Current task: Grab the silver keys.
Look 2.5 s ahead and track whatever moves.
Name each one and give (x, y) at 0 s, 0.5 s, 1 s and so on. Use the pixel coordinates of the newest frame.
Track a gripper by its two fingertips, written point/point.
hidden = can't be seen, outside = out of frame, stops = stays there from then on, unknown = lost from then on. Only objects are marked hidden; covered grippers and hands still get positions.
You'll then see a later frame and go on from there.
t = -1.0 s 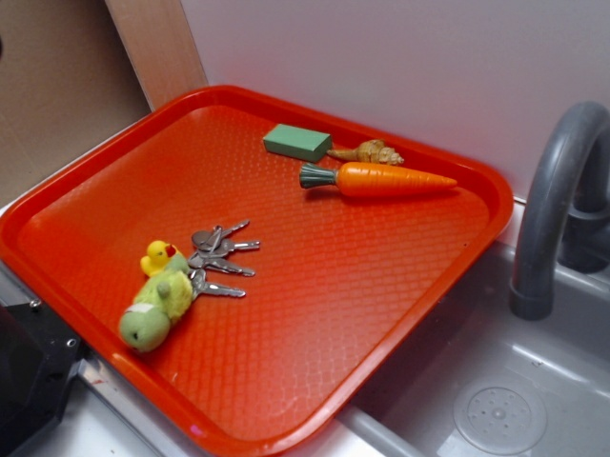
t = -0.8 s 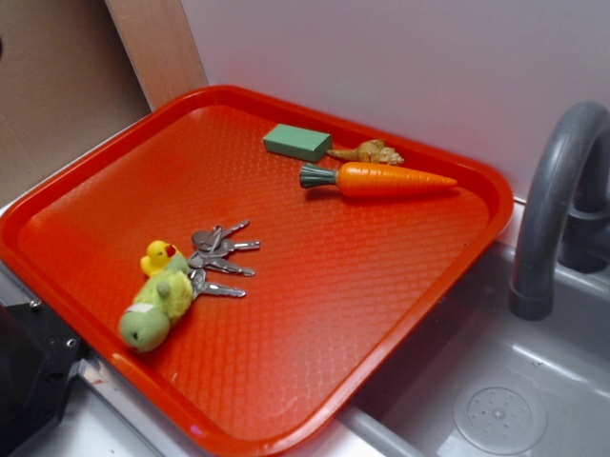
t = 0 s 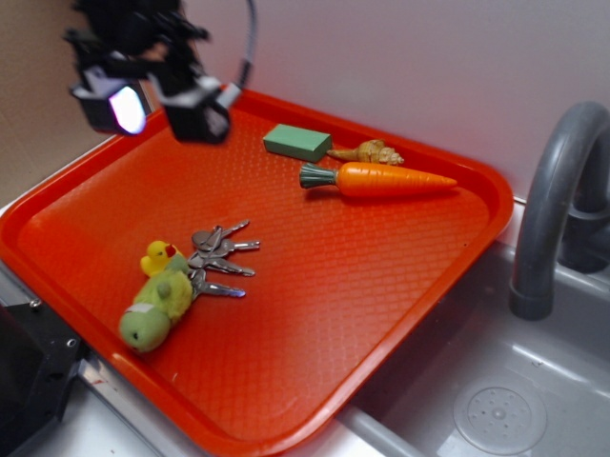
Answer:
silver keys: (216, 259) (216, 259) (216, 259) (213, 262) (206, 263) (199, 264)
green plush turtle: (156, 307) (156, 307) (156, 307) (152, 307) (146, 307) (140, 307)
robot's right gripper: (137, 133)/(203, 140) (151, 197)/(221, 210) (181, 234)/(253, 246) (167, 256)/(221, 267) (154, 236)/(175, 240) (149, 222)/(168, 225)

